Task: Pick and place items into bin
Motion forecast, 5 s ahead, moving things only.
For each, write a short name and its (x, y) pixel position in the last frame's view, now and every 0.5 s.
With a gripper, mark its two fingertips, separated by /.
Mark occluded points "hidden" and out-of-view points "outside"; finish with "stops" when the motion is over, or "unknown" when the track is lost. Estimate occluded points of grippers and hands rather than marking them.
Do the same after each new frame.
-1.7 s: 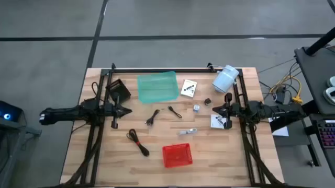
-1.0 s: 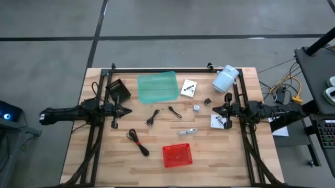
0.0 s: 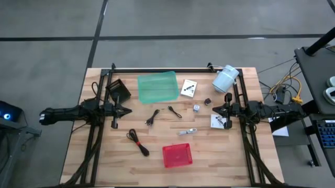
robot's left gripper: (132, 112)/(132, 112) (132, 112)/(132, 112) (132, 112)/(132, 112) (132, 112)/(132, 112) (132, 112)/(132, 112) (132, 112)/(132, 112) (132, 112)/(132, 112) (132, 112)/(132, 112) (132, 111)/(132, 111) (132, 104)/(132, 106) (137, 101)/(138, 109)
robot's right gripper: (212, 109)/(212, 109) (212, 109)/(212, 109) (212, 109)/(212, 109) (212, 109)/(212, 109) (212, 109)/(212, 109) (212, 109)/(212, 109) (212, 109)/(212, 109) (212, 109)/(212, 109) (212, 108)/(212, 108) (214, 107)/(214, 103) (209, 113)/(209, 105)

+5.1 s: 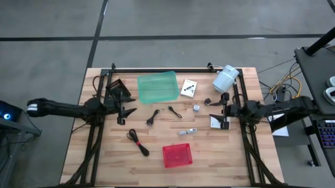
white bundled cable: (187, 132) (187, 132) (187, 132) (187, 132) (187, 132) (187, 131) (186, 130) (182, 125) (176, 115) (171, 106) (168, 96)
robot's right gripper: (208, 114)/(208, 106) (201, 119)/(200, 111) (193, 124)/(192, 116) (190, 133)/(188, 126) (190, 135)/(187, 128) (190, 132)/(188, 127) (188, 129)/(188, 129) (183, 125)/(183, 124) (177, 114)/(177, 113) (173, 104)/(173, 103) (168, 91)/(168, 90)

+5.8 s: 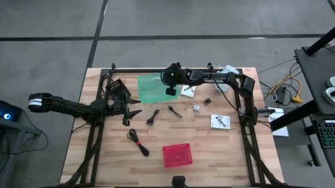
robot's right gripper: (166, 80)/(166, 79) (167, 78)/(167, 77) (166, 75)/(166, 75) (166, 76)/(166, 74) (165, 78)/(166, 75) (167, 96)/(167, 93) (172, 116)/(171, 112) (178, 119)/(177, 115) (176, 108)/(177, 104) (178, 112)/(179, 108) (177, 115)/(178, 111)

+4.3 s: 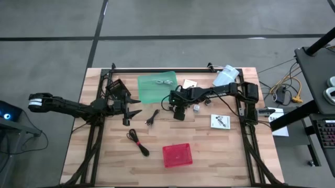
thin black bundled cable: (175, 112) (175, 112) (175, 112) (175, 112) (175, 112) (173, 112) (171, 111) (168, 101) (165, 90) (163, 79) (163, 74)
robot's right gripper: (177, 109)/(178, 105) (177, 113)/(178, 110) (175, 115)/(176, 112) (177, 117)/(177, 113) (177, 117)/(177, 113) (177, 114)/(177, 113) (174, 111)/(174, 111) (170, 103)/(170, 103) (168, 91)/(168, 91) (165, 80)/(165, 80) (166, 76)/(166, 75)

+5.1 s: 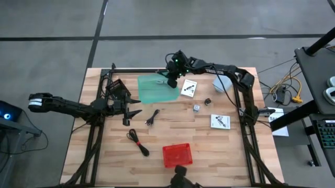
thin black bundled cable: (164, 75) (165, 78) (166, 81) (167, 84) stops
robot's left gripper: (142, 102)/(142, 109) (142, 102)/(142, 109) (142, 102)/(142, 109) (142, 102)/(142, 109) (142, 102)/(142, 109) (142, 102)/(142, 109) (142, 102)/(142, 109) (142, 102)/(142, 109) (143, 100)/(144, 107) (155, 98)/(158, 104) (155, 105)/(159, 109)
robot's right gripper: (166, 78)/(166, 78) (168, 81)/(168, 81) (168, 82)/(168, 81) (166, 83)/(168, 80) (165, 99)/(165, 96) (186, 111)/(186, 109) (206, 101)/(206, 99) (211, 101)/(212, 99) (216, 97)/(216, 95) (212, 99)/(213, 97) (212, 99)/(212, 97)

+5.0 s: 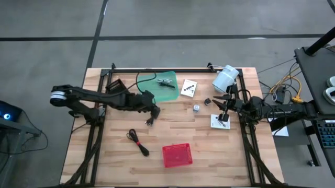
black cable with silver plugs: (152, 118) (152, 118) (152, 118) (153, 118) (161, 115) (170, 104) (164, 86) (157, 79) (154, 79) hidden hidden
robot's left gripper: (155, 105)/(159, 109) (150, 115)/(155, 118) (149, 117)/(154, 120) (150, 118)/(153, 120) (158, 119)/(158, 119) (175, 102)/(175, 103) (165, 81)/(165, 82) (156, 81)/(156, 81) (150, 79)/(150, 80) (151, 75)/(152, 79) (154, 78)/(156, 83)

